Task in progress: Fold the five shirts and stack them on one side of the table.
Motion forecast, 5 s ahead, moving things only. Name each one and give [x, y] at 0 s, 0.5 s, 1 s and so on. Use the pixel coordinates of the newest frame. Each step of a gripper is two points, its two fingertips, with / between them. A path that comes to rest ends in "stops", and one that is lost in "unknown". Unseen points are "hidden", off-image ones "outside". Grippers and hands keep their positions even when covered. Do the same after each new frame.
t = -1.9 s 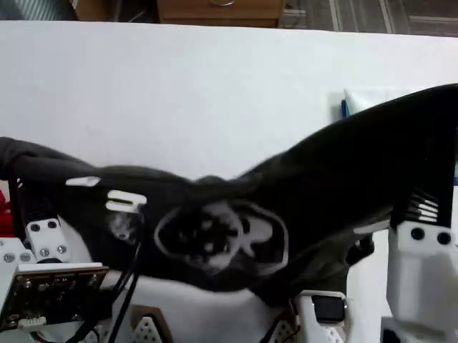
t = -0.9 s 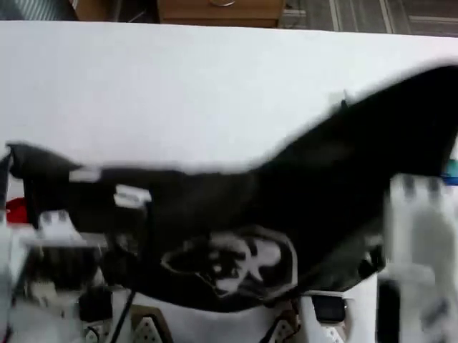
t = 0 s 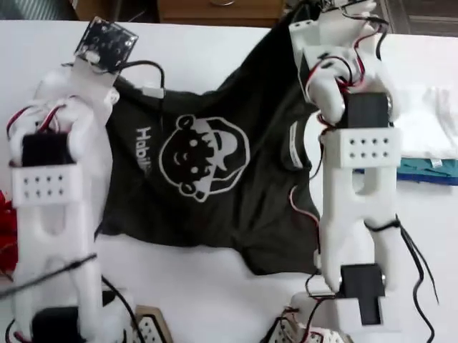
black printed T-shirt: [218, 157] [217, 161] [216, 169] [217, 180] [220, 190] [223, 195] [224, 198] stops
left gripper: [110, 88]/[114, 91] [120, 94]/[125, 98] [122, 107]/[127, 110] [117, 135]/[122, 138] [117, 168]/[122, 171] [123, 208]/[127, 211] [126, 221]/[130, 225] [121, 224]/[127, 229] [109, 220]/[119, 227] [96, 213]/[110, 223] [110, 186]/[124, 193]
right gripper: [313, 23]/[319, 22] [303, 42]/[309, 41] [293, 65]/[299, 64] [298, 87]/[304, 86] [302, 131]/[308, 129] [307, 206]/[312, 203] [317, 240]/[322, 237] [319, 254]/[324, 251] [318, 256]/[325, 251] [317, 252]/[328, 243] [303, 206]/[315, 200]

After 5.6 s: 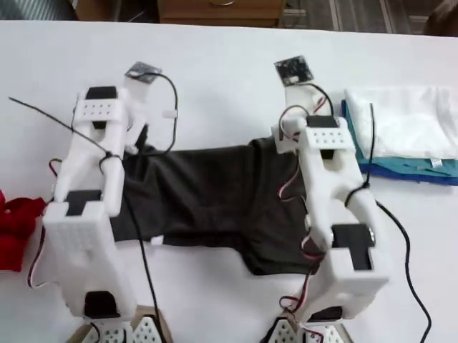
left gripper: [127, 153]/[142, 157] [103, 153]/[110, 156] [97, 143]/[111, 147] [94, 156]/[109, 162] [114, 208]/[130, 215] [103, 229]/[112, 234] [104, 200]/[117, 205] [106, 172]/[122, 177] [122, 158]/[136, 162] [113, 150]/[128, 154] [105, 145]/[120, 148]
right gripper: [286, 152]/[301, 149] [295, 152]/[303, 149] [294, 150]/[307, 146] [294, 173]/[310, 169] [291, 216]/[305, 209] [291, 226]/[303, 220] [287, 190]/[300, 186] [283, 154]/[298, 151] [290, 153]/[301, 152] [290, 160]/[303, 156] [289, 189]/[304, 182]

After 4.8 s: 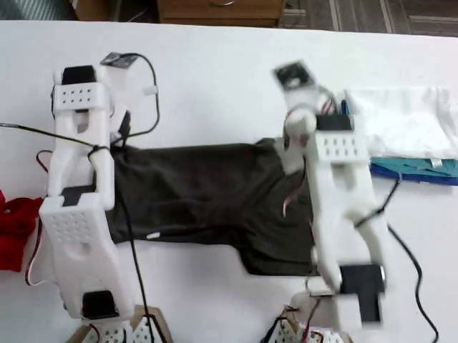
left gripper: [108, 145]/[122, 149] [101, 144]/[116, 148] [110, 204]/[126, 208] [110, 207]/[127, 210] [111, 204]/[128, 208] stops
right gripper: [289, 164]/[305, 159] [289, 226]/[303, 217] [269, 255]/[280, 243] [262, 257]/[273, 246] [261, 263]/[269, 254] [266, 252]/[273, 245] [261, 256]/[270, 245] [254, 265]/[263, 253] [251, 269]/[258, 257] [256, 257]/[267, 244] [261, 262]/[269, 252]

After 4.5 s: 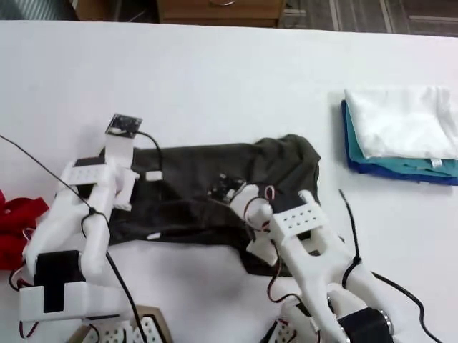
left gripper: [112, 202]/[128, 206] [112, 202]/[128, 206] [112, 202]/[128, 206] [112, 202]/[128, 206] [111, 201]/[128, 205] [109, 186]/[126, 189] [106, 161]/[122, 164] [100, 149]/[114, 152] [88, 137]/[104, 140] [84, 144]/[99, 148] [105, 209]/[122, 213]
right gripper: [256, 257]/[267, 244] [261, 262]/[269, 252] [266, 267]/[270, 261] [256, 248]/[265, 238] [264, 203]/[277, 194] [284, 152]/[299, 147] [289, 149]/[302, 145] [298, 147]/[310, 143] [298, 149]/[311, 144] [281, 187]/[294, 177] [281, 265]/[288, 249]

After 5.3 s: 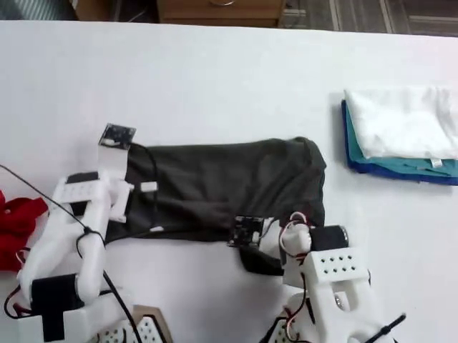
black printed T-shirt: [218, 197] [218, 197] [218, 197] [218, 199] [217, 197] [213, 192] [212, 191] stops
right gripper: [282, 279]/[286, 262] [268, 287]/[267, 269] [270, 275]/[270, 268] [270, 274]/[270, 269] [268, 259]/[268, 254] [268, 226]/[268, 221] [274, 202]/[276, 197] [281, 179]/[284, 174] [288, 156]/[291, 151] [289, 159]/[294, 152] [290, 162]/[297, 154]

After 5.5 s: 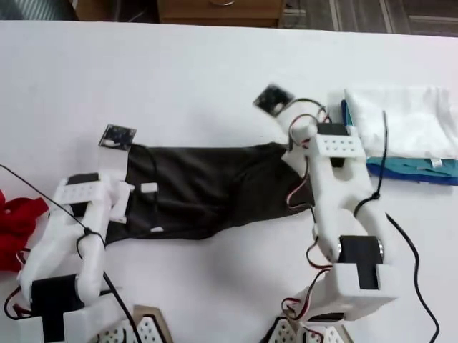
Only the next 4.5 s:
left gripper: [107, 214]/[123, 217] [107, 214]/[123, 217] [107, 214]/[123, 217] [100, 217]/[117, 225] [111, 233]/[125, 244] [105, 226]/[120, 235] [84, 211]/[102, 215] [91, 184]/[117, 190] [91, 191]/[119, 197] [99, 193]/[112, 197]
right gripper: [291, 166]/[301, 156] [304, 182]/[315, 173] [317, 199]/[328, 189] [327, 192]/[340, 184] [303, 156]/[317, 150] [306, 144]/[319, 139] [326, 121]/[340, 117] [365, 139]/[381, 136] [342, 214]/[358, 210] [336, 214]/[352, 210]

